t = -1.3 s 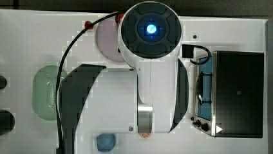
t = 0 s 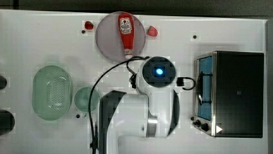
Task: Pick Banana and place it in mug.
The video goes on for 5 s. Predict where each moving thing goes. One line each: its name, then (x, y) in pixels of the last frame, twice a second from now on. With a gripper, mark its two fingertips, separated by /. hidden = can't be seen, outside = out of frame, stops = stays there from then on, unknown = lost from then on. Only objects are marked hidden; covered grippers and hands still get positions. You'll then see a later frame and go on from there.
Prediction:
gripper: (157, 100)/(139, 85) (153, 97)/(135, 87) (149, 93)/(133, 86) (148, 94)/(132, 88) (147, 91)/(138, 87) (145, 89)/(137, 85) (148, 98)/(139, 95) (151, 82)/(138, 76) (113, 91)/(102, 85) (80, 102)/(71, 96) (87, 104)/(78, 97)

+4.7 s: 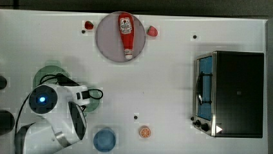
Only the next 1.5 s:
gripper: (79, 103)/(71, 97) (91, 104)/(79, 93) (95, 101)/(80, 88) (99, 93)/(80, 76)

